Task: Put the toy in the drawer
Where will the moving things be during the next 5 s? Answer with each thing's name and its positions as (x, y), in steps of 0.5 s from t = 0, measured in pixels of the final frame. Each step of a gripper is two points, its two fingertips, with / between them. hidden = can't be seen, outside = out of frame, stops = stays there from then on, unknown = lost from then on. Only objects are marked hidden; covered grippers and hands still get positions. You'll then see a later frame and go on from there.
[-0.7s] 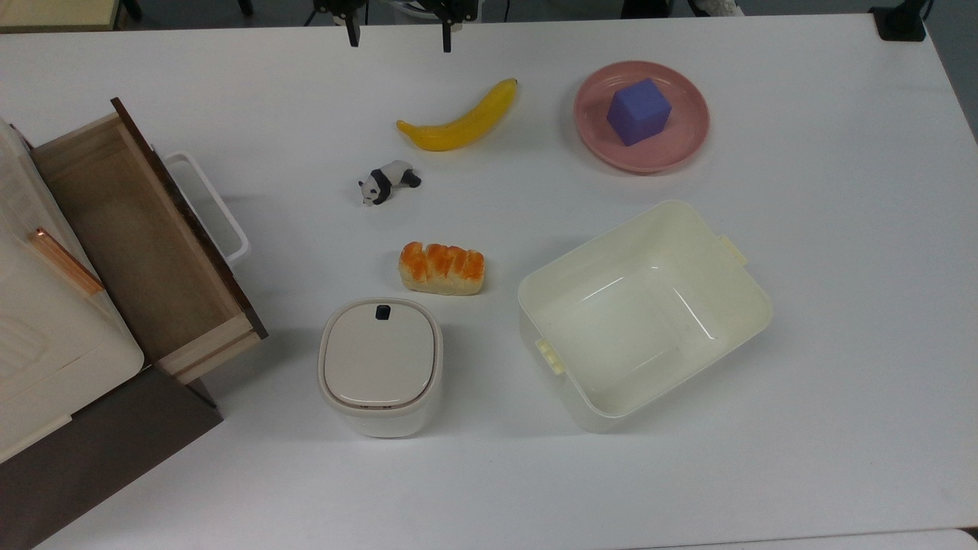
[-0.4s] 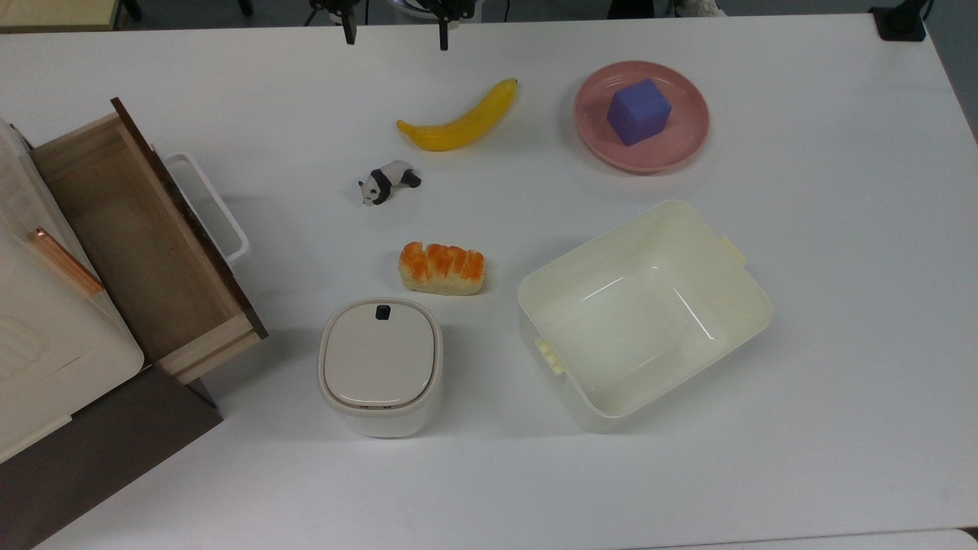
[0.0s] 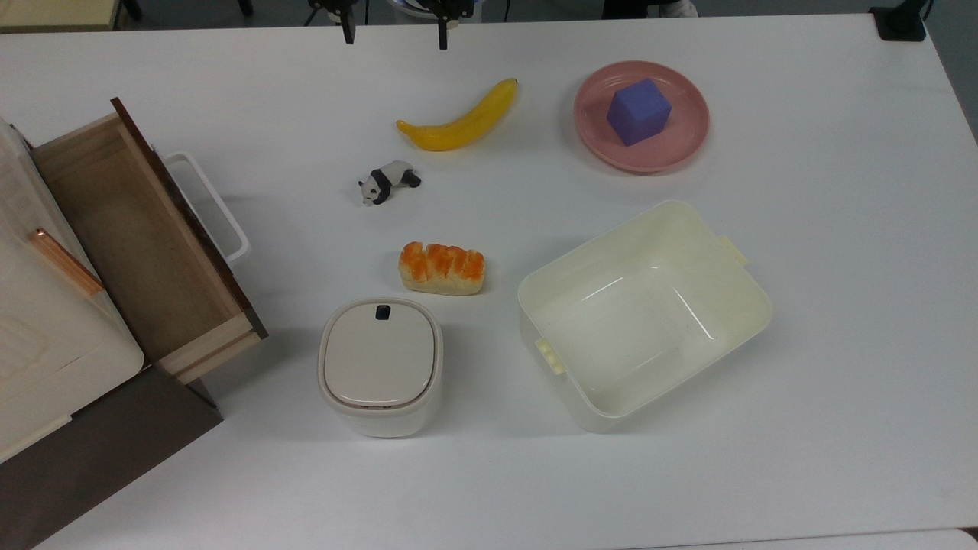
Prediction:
purple cube: (639, 112) (639, 112) (639, 112) (639, 112) (639, 112) (639, 112) (643, 107) (629, 108) (543, 136) (491, 155) (573, 120)
gripper: (353, 37)/(439, 43) (376, 42)/(462, 41) (487, 54)/(563, 40) (556, 59)/(618, 36) (607, 80)/(657, 54) (612, 112)/(659, 87) (626, 109)/(654, 93) (611, 98)/(643, 85) (514, 133)/(554, 126) (451, 145)/(495, 139) (541, 123)/(577, 110)

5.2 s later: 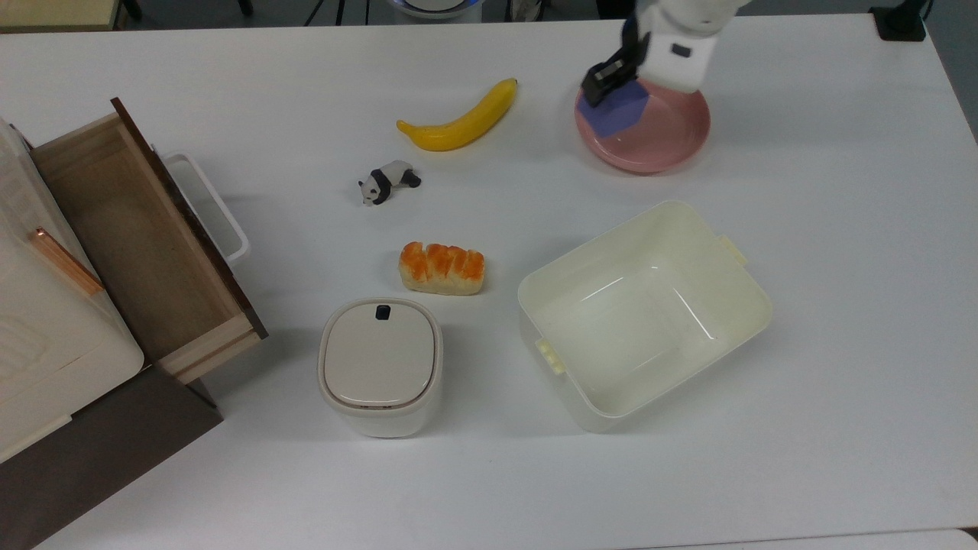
toy panda: (388, 182) (388, 182) (388, 182) (388, 182) (388, 182) (388, 182) (385, 178) (336, 162) (193, 157) (123, 189) (130, 234)
gripper: (591, 101)/(620, 85) (611, 85)/(645, 62) (569, 104)/(622, 82) (412, 159)/(478, 175) (363, 162)/(414, 197) (362, 161)/(406, 194) (375, 174)/(397, 189) (323, 156)/(356, 163) (158, 158)/(199, 158) (83, 182)/(138, 180) (129, 187)/(224, 192)

